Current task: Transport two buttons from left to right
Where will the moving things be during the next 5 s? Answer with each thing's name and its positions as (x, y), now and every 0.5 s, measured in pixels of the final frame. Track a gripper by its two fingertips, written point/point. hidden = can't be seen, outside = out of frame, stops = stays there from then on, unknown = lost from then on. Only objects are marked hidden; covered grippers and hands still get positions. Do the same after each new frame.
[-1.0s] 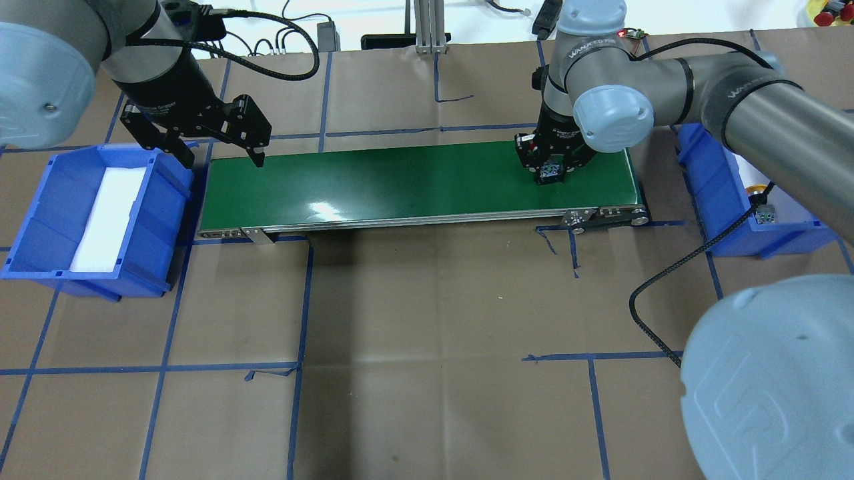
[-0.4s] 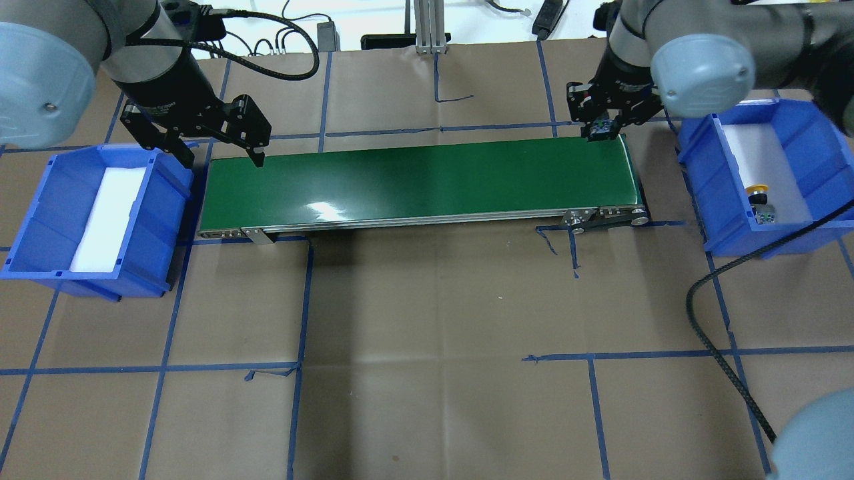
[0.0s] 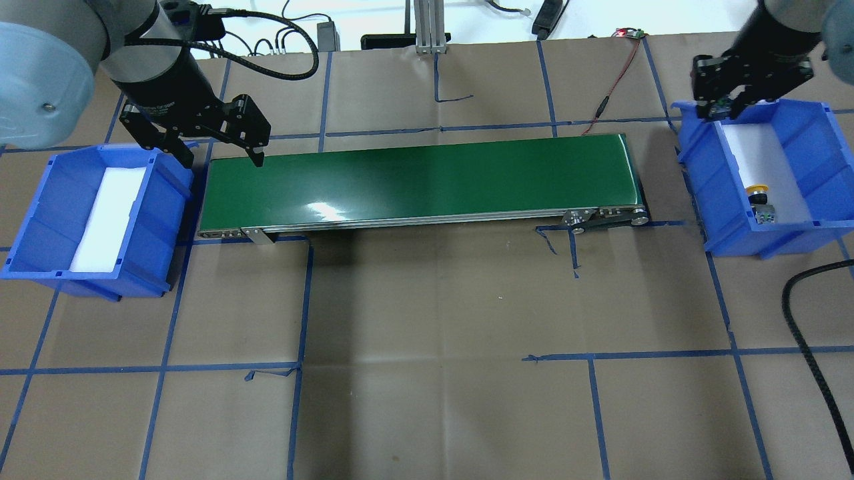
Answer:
red-capped push button: (717, 103) (782, 116) (768, 139) (759, 151) (757, 155) stops
robot's right gripper: (703, 113)/(731, 114) (774, 134)/(801, 134) (759, 152)/(782, 152) (754, 162)/(777, 162) (752, 168)/(775, 167) (751, 164)/(779, 163) (749, 147)/(801, 144) (785, 111)/(846, 108) (781, 79)/(853, 79) (676, 102)/(753, 108) (592, 142)/(668, 148)

